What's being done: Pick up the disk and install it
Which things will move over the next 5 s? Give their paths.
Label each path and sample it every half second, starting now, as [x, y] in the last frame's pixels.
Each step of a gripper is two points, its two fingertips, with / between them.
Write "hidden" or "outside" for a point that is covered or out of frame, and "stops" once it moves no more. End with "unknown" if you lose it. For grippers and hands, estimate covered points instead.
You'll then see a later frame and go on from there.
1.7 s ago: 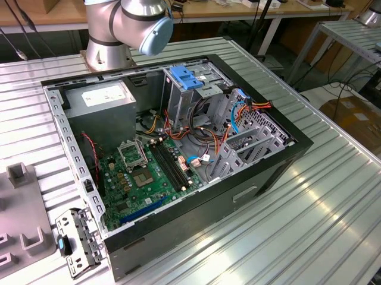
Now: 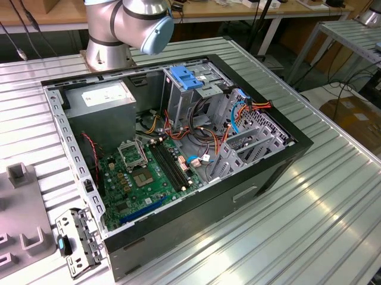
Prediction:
hard disk in blue caddy: hidden hidden hidden [5, 91] [7, 85] [9, 78] [11, 71] [13, 66] [16, 61] [20, 58] [24, 57]

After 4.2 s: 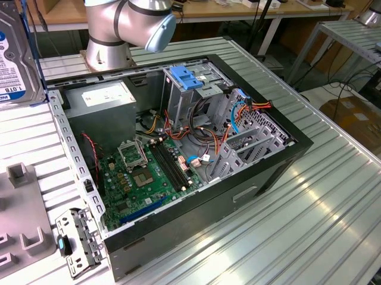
hard disk in blue caddy: [17, 59] [21, 58] [26, 57] [30, 57] [35, 58] [44, 58] [52, 57] [59, 56] [69, 55] [80, 54] [91, 53]
gripper: outside outside outside outside outside [2, 33]/[5, 45] [18, 32]/[22, 44] [31, 32]/[36, 44] [41, 32]/[46, 43] [52, 31]/[57, 43] [66, 31]/[72, 42]

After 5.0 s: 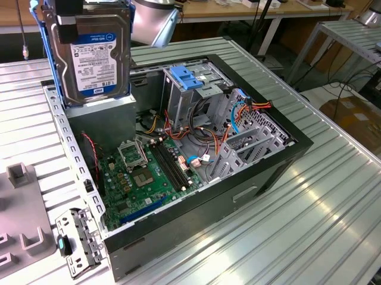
hard disk in blue caddy: [91, 53] [101, 54] [110, 54] [118, 55] [127, 57] [135, 58] [149, 57] [163, 55] [167, 55] stops
gripper: [66, 31]/[72, 42] [78, 31]/[84, 42] [85, 33]/[91, 44] [90, 36]/[97, 47] [99, 38]/[106, 49] [110, 38]/[118, 49] [127, 36]/[135, 47] [143, 35]/[151, 45] [149, 35]/[157, 45] stops

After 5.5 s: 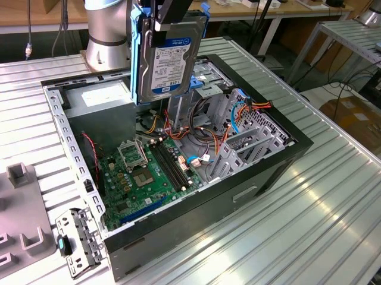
hard disk in blue caddy: [168, 55] [170, 57] [171, 59] [173, 60] [176, 64] [180, 69] [184, 73] [187, 75] [192, 75] [198, 74] [205, 76]
gripper: [150, 35]/[158, 45] [150, 35]/[158, 45] [151, 36]/[159, 46] [153, 39]/[162, 50] [157, 44]/[166, 54] [162, 49]/[171, 60] [166, 53]/[176, 65] [169, 55]/[179, 66] [175, 54]/[185, 65] [181, 53]/[191, 64] [186, 53]/[196, 64]

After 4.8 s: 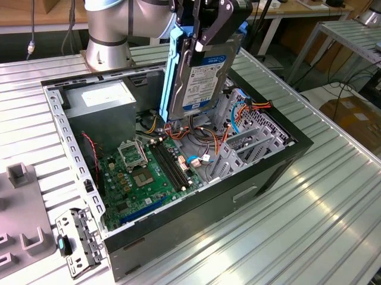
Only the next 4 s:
hard disk in blue caddy: [202, 73] [210, 80] [216, 86] [225, 88] [234, 87] [242, 85] [251, 82] [258, 81] [259, 81]
gripper: [184, 53]/[194, 64] [193, 58]/[203, 70] [202, 65]/[213, 77] [209, 69]/[220, 81] [218, 67]/[230, 79] [230, 65]/[241, 76] [241, 63]/[253, 74] [251, 61]/[262, 72] [251, 61]/[263, 72]

